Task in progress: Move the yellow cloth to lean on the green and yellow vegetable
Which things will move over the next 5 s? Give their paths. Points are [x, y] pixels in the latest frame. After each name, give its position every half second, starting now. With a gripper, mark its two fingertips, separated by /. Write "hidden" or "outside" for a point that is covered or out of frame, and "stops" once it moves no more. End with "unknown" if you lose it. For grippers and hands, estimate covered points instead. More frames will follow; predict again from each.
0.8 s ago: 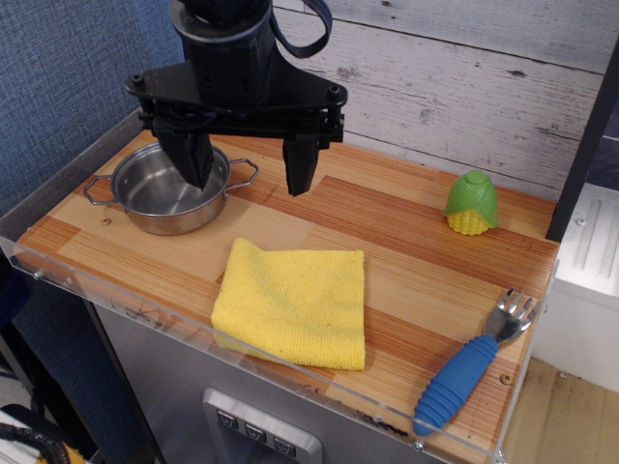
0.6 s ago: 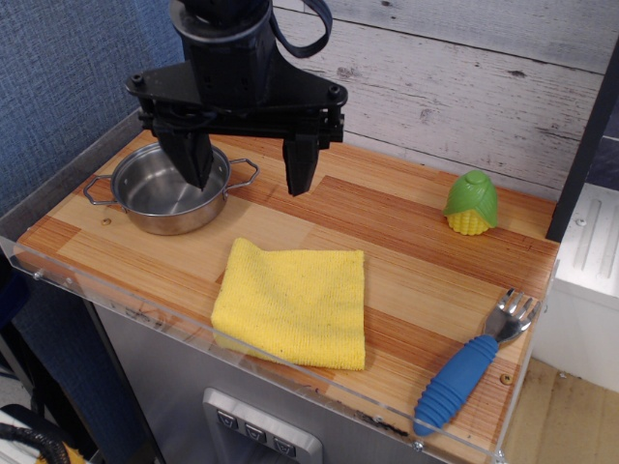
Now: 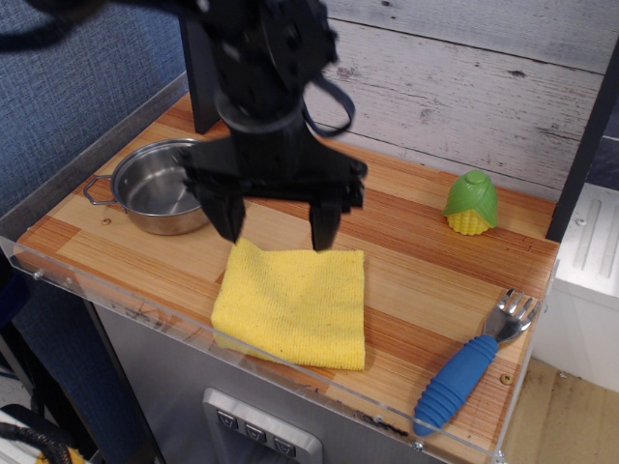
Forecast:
yellow cloth: [292, 304] [292, 305] [292, 305] [298, 294] [311, 263] [332, 210] [334, 195] [327, 198] [319, 201] [351, 190] [385, 192]
black robot gripper: [232, 242]/[321, 250] [269, 276]/[349, 285] [270, 310]/[345, 324] [279, 300]/[351, 311] [294, 269]/[362, 276] [316, 216]/[380, 217] [315, 199]/[380, 199] [306, 194]/[372, 192] [297, 188]/[365, 185] outside outside

